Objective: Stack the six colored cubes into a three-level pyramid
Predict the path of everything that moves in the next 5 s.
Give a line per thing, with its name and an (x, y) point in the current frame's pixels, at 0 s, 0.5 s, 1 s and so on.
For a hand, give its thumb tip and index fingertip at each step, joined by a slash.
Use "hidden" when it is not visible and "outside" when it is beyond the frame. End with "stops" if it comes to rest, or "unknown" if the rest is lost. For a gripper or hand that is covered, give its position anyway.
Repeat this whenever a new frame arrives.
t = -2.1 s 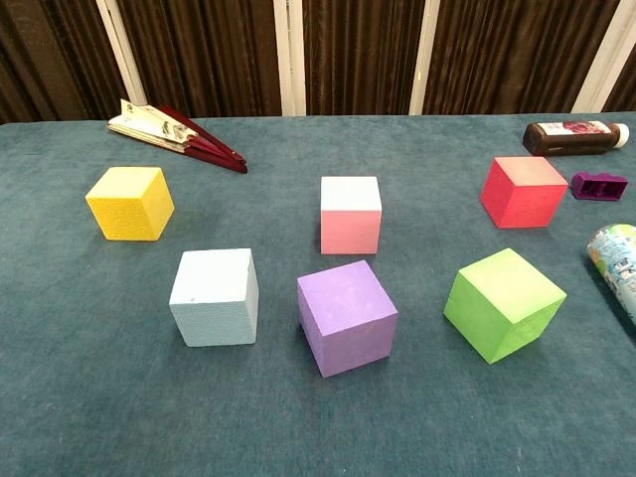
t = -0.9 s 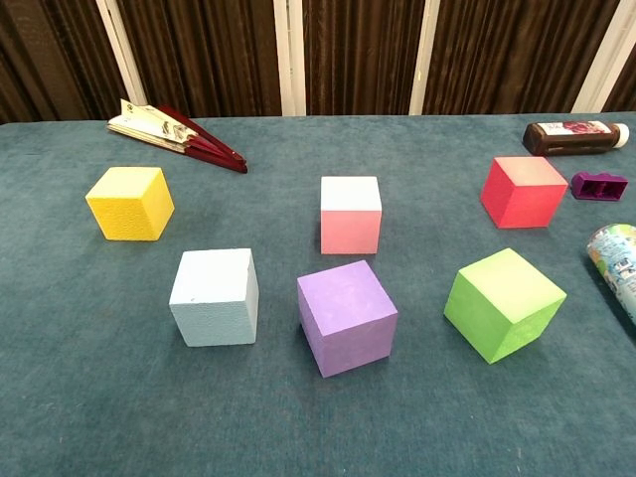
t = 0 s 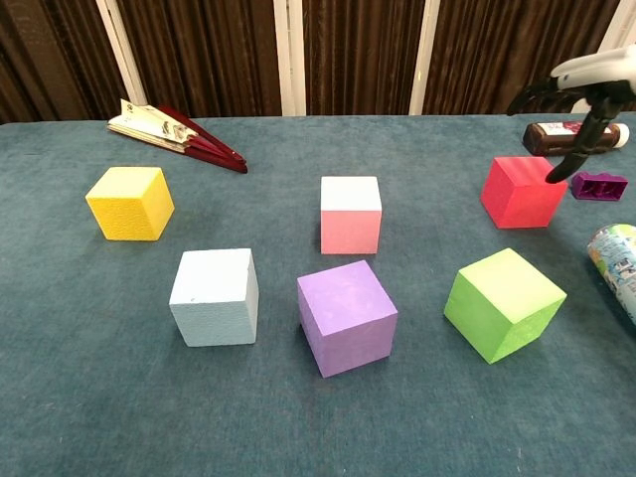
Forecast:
red cube: (524, 192) (524, 192) (525, 192) (517, 188) (519, 184) (514, 200) (485, 213) (454, 211) (420, 209) (410, 208) (410, 212)
right robot hand: (549, 180)/(509, 113) (531, 196)/(497, 146) (536, 200)/(511, 159) (525, 193)/(504, 153) (527, 189)/(504, 148) (520, 204)/(497, 162) (490, 216)/(473, 175) (456, 214)/(443, 173) (420, 212)/(410, 172) (408, 212)/(399, 172) (408, 216)/(399, 176)

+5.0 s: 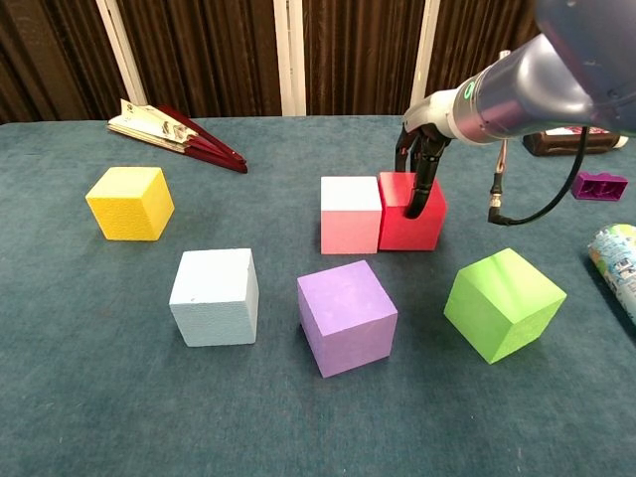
right robot hand: (408, 216)/(399, 176) (406, 219)/(397, 178) (405, 220)/(396, 179) (406, 220)/(395, 178) (408, 218)/(390, 172) (414, 222)/(390, 166) (450, 207)/(419, 133) (561, 173)/(532, 73) outside outside outside

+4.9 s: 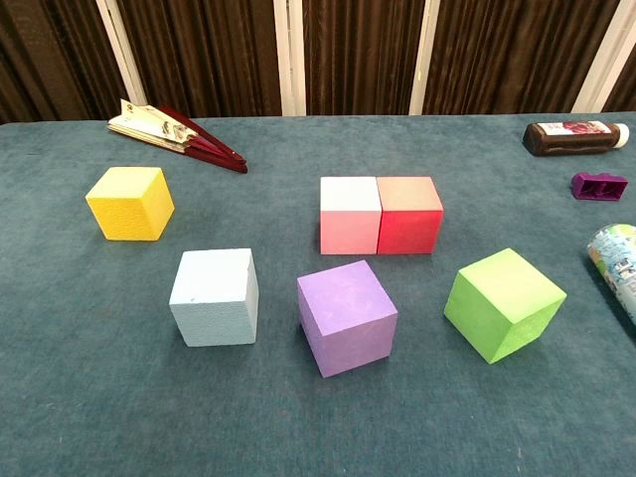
yellow cube: (131, 204) (131, 204) (131, 204) (131, 204) (131, 204) (131, 204) (131, 204) (132, 203) (137, 198) (158, 177) (203, 181)
left robot hand: outside outside (40, 189)/(82, 107) (69, 212)/(117, 140) (92, 218)/(135, 157) (112, 215)/(148, 168) (123, 214)/(154, 171) (120, 211)/(150, 171) (126, 205)/(152, 167) (147, 181)/(174, 141) (194, 185)/(218, 146)

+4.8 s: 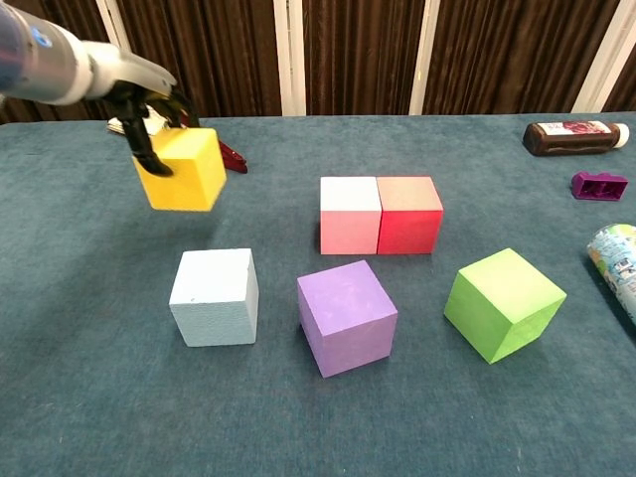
yellow cube: (181, 169) (237, 199) (251, 200) (259, 204) (269, 206) (280, 211) (286, 211) (289, 212) stops
left robot hand: (171, 173)/(196, 133) (229, 204)/(251, 165) (247, 207)/(262, 166) (257, 211)/(269, 170) (267, 214)/(278, 172) (279, 219)/(289, 177) (286, 220)/(295, 177) (289, 222)/(298, 178) (293, 222)/(301, 178) (296, 224)/(303, 177) (298, 227)/(308, 170)

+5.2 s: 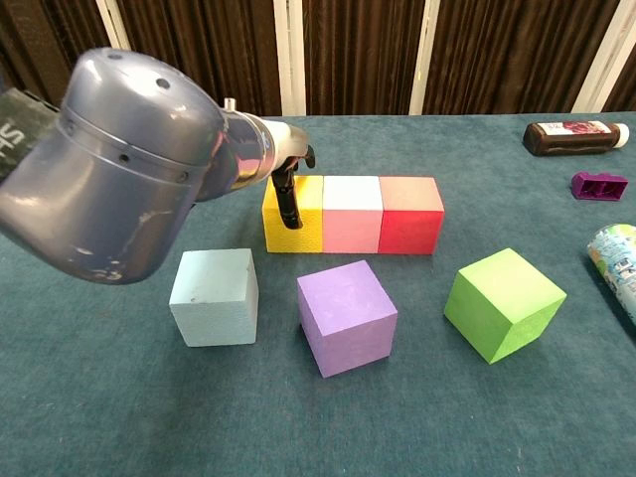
left robot hand: (298, 228)/(311, 166) (287, 153)/(309, 81) (122, 62)/(154, 0) outside outside outside outside outside outside outside outside
right robot hand: outside outside outside (634, 278)/(583, 171) (632, 301)/(558, 188) (609, 325)/(517, 209) (570, 336)/(480, 229) (545, 336)/(461, 238) (540, 325)/(462, 241) (546, 327)/(471, 254) (536, 325)/(465, 257)

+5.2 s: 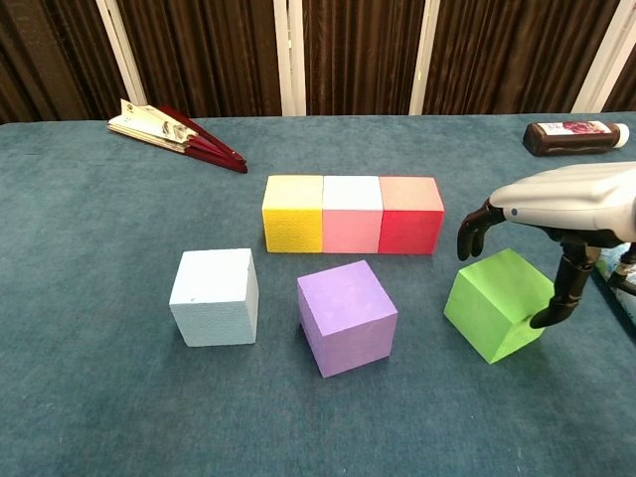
green cube: (503, 304) (502, 304) (499, 292) (511, 245) (509, 182) (421, 135) (401, 140) (389, 146) (381, 155) (378, 160) (378, 163)
right robot hand: (532, 324)/(463, 258) (525, 324)/(464, 264) (519, 311)/(466, 255) (527, 257)/(477, 206) (517, 183)/(473, 140) (416, 130)/(397, 96) (394, 138)/(384, 102) (380, 145)/(374, 109) (372, 155)/(366, 118) (369, 160)/(362, 122) (369, 163)/(362, 123)

